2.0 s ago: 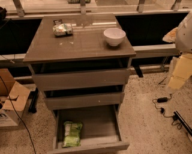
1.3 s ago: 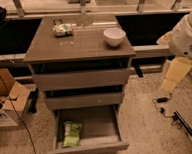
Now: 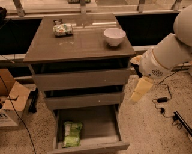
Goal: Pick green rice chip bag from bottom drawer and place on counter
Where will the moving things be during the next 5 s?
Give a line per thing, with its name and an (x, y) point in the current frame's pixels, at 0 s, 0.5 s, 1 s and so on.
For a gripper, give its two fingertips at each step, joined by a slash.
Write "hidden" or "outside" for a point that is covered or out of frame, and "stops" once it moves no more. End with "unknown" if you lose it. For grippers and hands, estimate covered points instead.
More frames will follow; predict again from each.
robot gripper: (132, 103)/(131, 61) (118, 108)/(121, 70) (103, 114)/(109, 79) (99, 117)/(106, 84) (94, 119)/(103, 89) (86, 127)/(96, 102) (81, 132)/(92, 110) (80, 134)/(91, 114) (78, 135)/(89, 115) (74, 136)/(84, 117) (71, 137)/(82, 119)

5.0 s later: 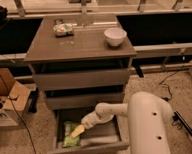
green rice chip bag: (72, 134) (72, 134) (72, 134) (72, 134) (72, 134) (72, 134) (71, 134) (70, 135) (68, 137) (66, 138) (65, 140)
robot gripper: (71, 137)/(82, 119) (71, 138)/(82, 121) (70, 138)/(80, 121) (69, 138)/(79, 122) (68, 139)/(77, 123) (67, 139)/(76, 124) (66, 139)/(74, 125) (66, 139)/(74, 126) (66, 139)/(72, 128) (67, 136)/(70, 131) (67, 136)/(68, 132)

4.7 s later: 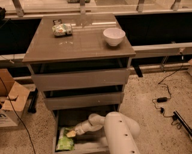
green rice chip bag: (66, 139) (65, 140) (64, 141) (65, 140) (68, 138) (73, 138) (79, 138) (86, 132) (91, 125) (95, 110) (97, 86)
robot gripper: (67, 136)/(69, 132) (66, 136)/(67, 133) (65, 137)/(66, 134) (65, 134)/(65, 132) (68, 133)/(69, 130) (74, 132)/(74, 130) (80, 133)/(80, 131) (86, 127)/(86, 124) (90, 120)/(90, 118) (93, 105)/(93, 102) (95, 80)/(95, 77)

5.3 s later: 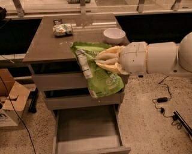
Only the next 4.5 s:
green rice chip bag: (98, 69) (96, 67) (93, 60) (88, 52) (84, 45) (81, 39) (79, 32) (79, 33) (79, 38) (78, 43)
robot gripper: (96, 61)/(96, 58) (94, 60)/(94, 57) (91, 53)/(91, 50) (86, 45)/(86, 42) (81, 38)/(81, 35) (78, 31)/(78, 28) (76, 25)/(76, 22) (76, 24)/(76, 22) (76, 28)/(77, 21) (76, 30)/(77, 20)

